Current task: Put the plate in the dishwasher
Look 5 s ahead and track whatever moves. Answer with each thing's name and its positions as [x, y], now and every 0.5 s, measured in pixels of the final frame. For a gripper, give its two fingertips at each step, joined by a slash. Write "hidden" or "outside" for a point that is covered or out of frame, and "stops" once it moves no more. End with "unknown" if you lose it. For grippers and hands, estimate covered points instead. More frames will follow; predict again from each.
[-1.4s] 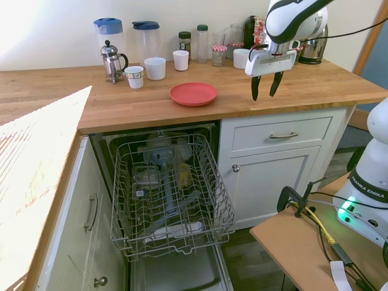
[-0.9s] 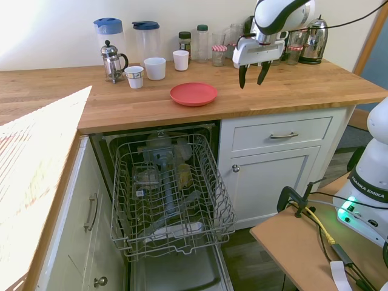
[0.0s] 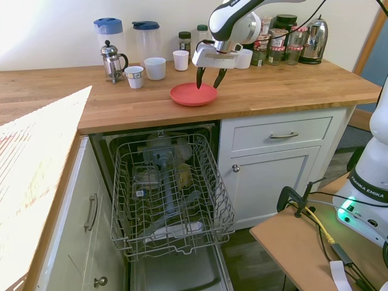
red plate: [193, 94] [193, 94] [191, 95] [188, 96] [183, 93] [171, 71] [149, 92] [148, 134] [152, 172] [157, 191] [159, 202]
gripper: [215, 87]/[200, 87] [215, 91]/[200, 90] [212, 92]/[202, 91] [207, 92]/[205, 91] [204, 85]/[203, 85] [189, 44]/[189, 44] [148, 55]/[148, 55] [142, 107]/[142, 107] [142, 143]/[142, 143] [142, 164]/[142, 164] [141, 176]/[141, 176]

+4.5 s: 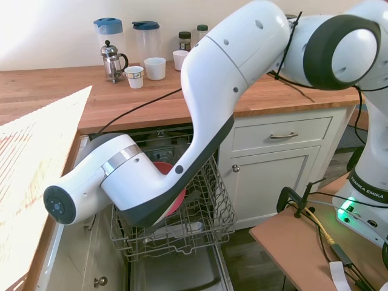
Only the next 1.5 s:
red plate: [157, 190] [159, 201] [166, 207] [168, 210]
gripper: [143, 162]/[143, 162] [141, 175]/[141, 175] [149, 185]/[149, 185] [157, 185]/[158, 190]

